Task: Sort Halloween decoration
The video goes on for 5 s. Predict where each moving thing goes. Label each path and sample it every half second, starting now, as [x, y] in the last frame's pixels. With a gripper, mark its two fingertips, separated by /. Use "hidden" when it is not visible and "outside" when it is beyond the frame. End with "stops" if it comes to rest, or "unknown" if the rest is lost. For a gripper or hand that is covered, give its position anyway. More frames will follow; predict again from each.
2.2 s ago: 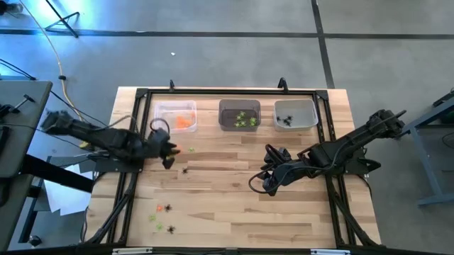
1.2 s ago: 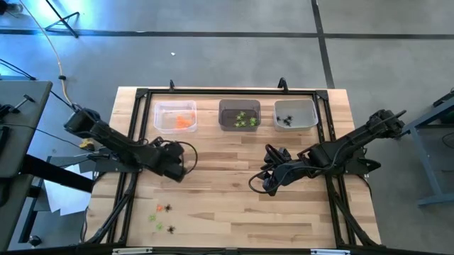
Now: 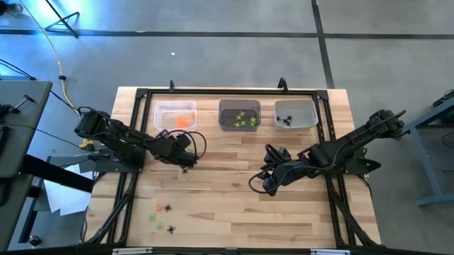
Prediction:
robot's left gripper: [175, 141]/[181, 147] [174, 144]/[180, 151] [176, 145]/[181, 151] [179, 149]/[180, 150] [181, 148]/[181, 148] [177, 149]/[178, 150] [178, 149]/[181, 153] [179, 150]/[182, 153] [181, 152]/[181, 152] [179, 149]/[179, 149] [175, 136]/[175, 136]

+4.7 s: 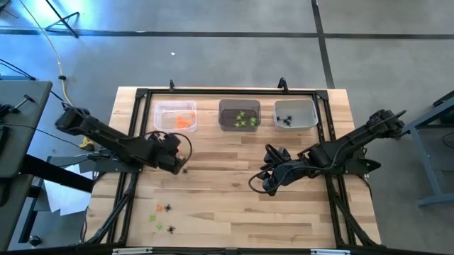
orange toy spider: hidden hidden [187, 113] [191, 116] hidden hidden hidden [180, 119] stops
robot's left gripper: [177, 144]/[177, 144] [174, 126]/[174, 126] [178, 110]/[178, 110] [179, 115]/[180, 115] [180, 117]/[181, 117] [180, 117]/[181, 117] [177, 118]/[180, 120] [178, 132]/[185, 138] [176, 152]/[182, 159] [174, 147]/[181, 153] [177, 144]/[184, 150]

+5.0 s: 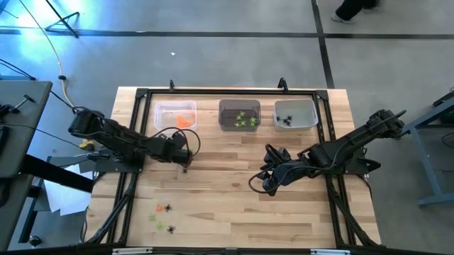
robot's left gripper: [177, 144]/[184, 150] [179, 147]/[183, 150] [178, 146]/[183, 150] [175, 150]/[181, 154] [177, 150]/[179, 152] [178, 150]/[178, 150] [178, 147]/[178, 147] [178, 135]/[178, 135] [178, 145]/[178, 145] [179, 152]/[181, 153] [179, 148]/[184, 152]

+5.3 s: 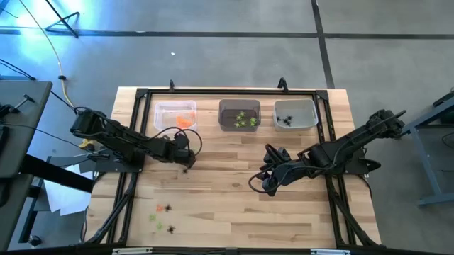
robot's left gripper: [180, 147]/[184, 151] [183, 149]/[183, 149] [182, 138]/[182, 138] [179, 115]/[179, 115] [180, 111]/[184, 113] [187, 117]/[191, 120] [191, 148]/[195, 153] [189, 145]/[194, 149] [188, 145]/[194, 149] [192, 147]/[194, 149] [194, 148]/[194, 148]

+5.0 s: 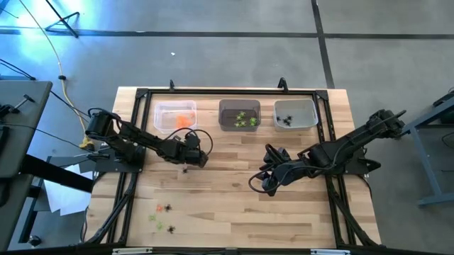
green toy spider: hidden hidden [233, 120] [241, 113] [247, 108] [243, 108] [238, 109] [232, 110] [232, 113] [236, 118] [237, 120]
robot's left gripper: [194, 148]/[194, 148] [201, 145]/[201, 145] [222, 129]/[222, 129] [235, 113]/[235, 113] [237, 111]/[237, 111] [234, 111]/[237, 114] [234, 111]/[238, 116] [228, 111]/[232, 116] [192, 129]/[197, 133] [177, 155]/[182, 158] [171, 161]/[177, 163]

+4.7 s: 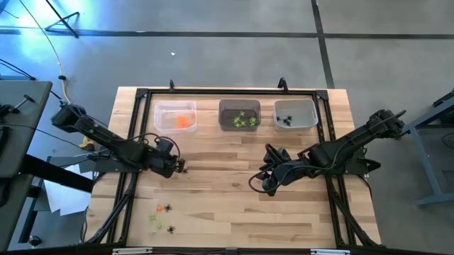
green toy spider: hidden hidden hidden [178, 158] [180, 157] [183, 157] [205, 134] [225, 113] [232, 108] [234, 116] [235, 123]
robot's left gripper: [175, 157]/[180, 159] [169, 160]/[175, 161] [167, 157]/[173, 158] [168, 155]/[173, 156] [170, 155]/[170, 155] [175, 152]/[175, 153] [202, 131]/[202, 132] [228, 116]/[228, 116] [233, 111]/[236, 115] [231, 111]/[236, 116] [201, 119]/[206, 123]

